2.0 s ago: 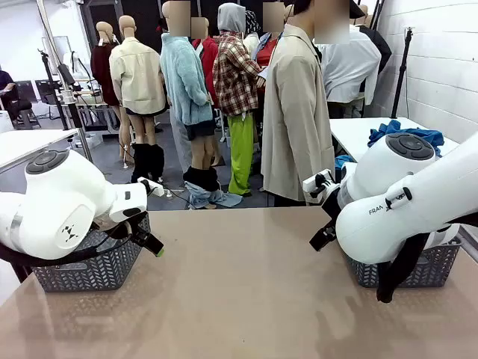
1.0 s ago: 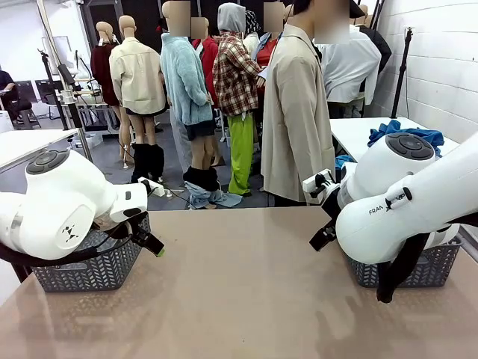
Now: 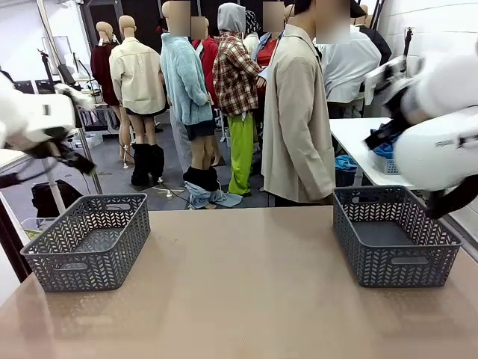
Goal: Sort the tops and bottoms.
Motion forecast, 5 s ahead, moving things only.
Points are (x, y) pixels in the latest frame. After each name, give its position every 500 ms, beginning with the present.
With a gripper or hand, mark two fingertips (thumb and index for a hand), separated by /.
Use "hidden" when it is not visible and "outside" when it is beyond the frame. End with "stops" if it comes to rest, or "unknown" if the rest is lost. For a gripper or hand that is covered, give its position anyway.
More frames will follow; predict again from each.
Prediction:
translucent white plastic basket: (406, 161) (406, 161) (402, 160) (356, 150) (284, 159) (249, 187) (248, 195) (243, 192) (233, 197) (229, 228) (228, 179)
blue shirt with red logo: (406, 142) (406, 142) (402, 142) (357, 138) (281, 148) (245, 174) (245, 181) (240, 187) (232, 206) (232, 243) (228, 229)
blue long-sleeved top: (407, 140) (407, 140) (405, 139) (363, 136) (293, 148) (254, 174) (252, 188) (243, 200) (238, 229) (239, 276) (238, 274)
human hand on the left: (337, 199)/(336, 206) (420, 160)/(417, 169) (413, 158)/(409, 166) (343, 150)/(338, 159) (246, 154)/(240, 160) (204, 173)/(202, 182) (201, 177)/(199, 186) (190, 180)/(188, 191) (191, 176)/(176, 192) (172, 236)/(166, 232) (167, 182)/(163, 187)
human hand on the right: outside outside outside outside outside (293, 168)/(291, 179) (298, 175)/(297, 186) (289, 181)/(293, 190) (288, 198)/(288, 215) (284, 228)/(285, 236) (285, 171)/(286, 184)
robot's left gripper: (93, 173)/(64, 156) outside outside stops
robot's right gripper: (404, 128)/(370, 146) outside/(477, 146) outside stops

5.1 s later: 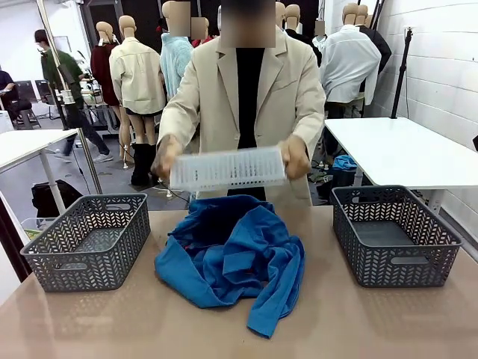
translucent white plastic basket: (228, 169) (239, 132) (236, 167) (231, 173) (226, 179) (245, 172) (330, 148) (381, 155) (393, 159) stops
human hand on the left: (167, 171)/(163, 178) (188, 97)/(196, 129) (201, 160)/(196, 167) (197, 166)/(192, 171) (192, 171)/(187, 176) (216, 165)/(211, 170) (322, 150)/(317, 159) (397, 157)/(393, 165) (376, 170)/(372, 178) (255, 194)/(251, 202) outside
human hand on the right: (285, 160)/(287, 174) (297, 108)/(282, 127) (278, 150)/(280, 160) (272, 157)/(273, 166) (267, 164)/(267, 173) (275, 158)/(279, 165) (312, 132)/(327, 135) (368, 136)/(376, 139) (361, 139)/(362, 145) (323, 177)/(324, 184) (290, 206)/(294, 212)

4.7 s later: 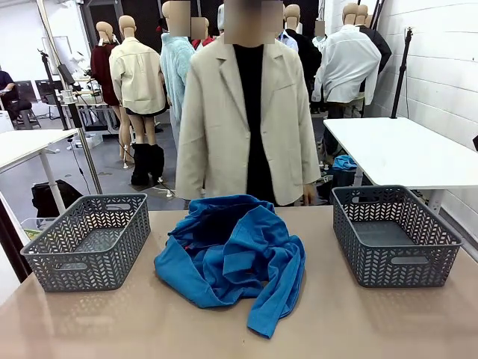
human hand on the right: (305, 202)/(309, 208) (279, 208)/(284, 215) (290, 208)/(294, 215) stops
robot's left gripper: outside outside outside (45, 170)/(14, 166) (132, 186)/(113, 178) (148, 197)/(130, 189) (162, 200)/(145, 192) (198, 212)/(186, 204) (202, 210)/(190, 202) (201, 209)/(190, 202) (202, 210)/(196, 206)

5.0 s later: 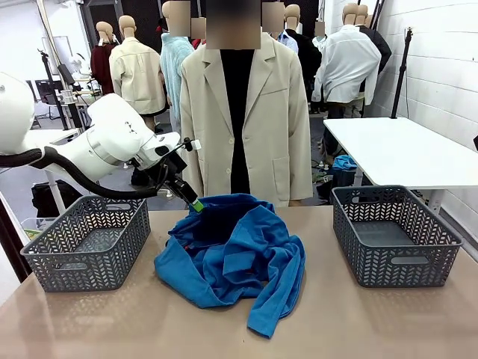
blue shirt with red logo: (228, 227) (227, 225) (227, 223) (221, 197) (199, 140) (211, 101) (240, 97) (217, 111) (229, 118) (219, 121) (227, 118)
human hand on the left: outside outside outside outside (199, 212)/(193, 218) (199, 212)/(193, 218) (198, 212)/(193, 218) (147, 192)/(139, 195) (107, 166)/(95, 170) (98, 162)/(86, 167) (103, 161)/(91, 165)
human hand on the right: (291, 209)/(296, 215) (291, 209)/(296, 215) (291, 209)/(296, 215) (291, 209)/(296, 215) (290, 209)/(295, 215) (289, 209)/(294, 215) outside (289, 209)/(294, 215) (284, 206)/(288, 212) stops
robot's left gripper: (202, 210)/(196, 206) (200, 208)/(199, 208) (200, 203)/(199, 203) (192, 154)/(191, 153) (182, 57)/(181, 56) outside outside outside stops

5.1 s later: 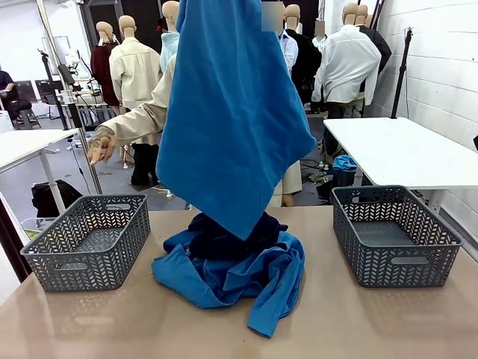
blue shirt with red logo: (230, 117) (186, 111) (141, 104) (180, 99) (176, 111) (142, 113) (71, 135) (76, 153) (75, 148) (75, 185) (79, 208)
human hand on the left: (105, 161)/(92, 165) outside outside (109, 159)/(95, 164) (108, 159)/(95, 164) (108, 159)/(96, 165) outside (114, 159)/(100, 165) stops
human hand on the right: (284, 205)/(288, 210) (288, 206)/(293, 211) (292, 206)/(297, 212) stops
robot's left gripper: outside outside outside outside outside outside outside (24, 36)/(22, 35) (23, 27)/(21, 25) (28, 104)/(26, 104) (59, 183)/(58, 183)

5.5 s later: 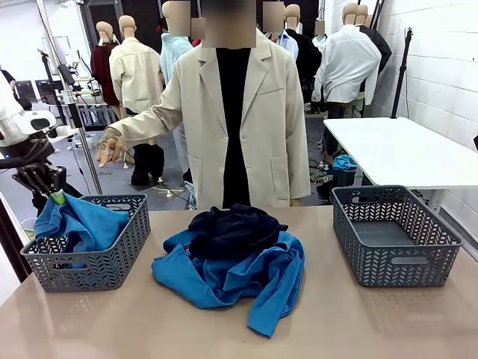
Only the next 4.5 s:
blue shirt with red logo: (84, 231) (84, 232) (87, 237) (90, 241) stops
human hand on the left: (114, 161)/(101, 167) (122, 168)/(109, 173) (136, 179)/(122, 183) (150, 190)/(136, 192) (193, 210)/(185, 215) (201, 209)/(195, 216) stops
robot's left gripper: (62, 203)/(58, 203) (59, 182)/(42, 181) (44, 154)/(16, 154) (52, 164)/(24, 163) (51, 163)/(24, 162) (36, 157)/(6, 154) outside outside stops
robot's right gripper: outside outside outside outside outside outside outside outside/(463, 142) (392, 131)/(356, 146) (318, 169)/(287, 184)

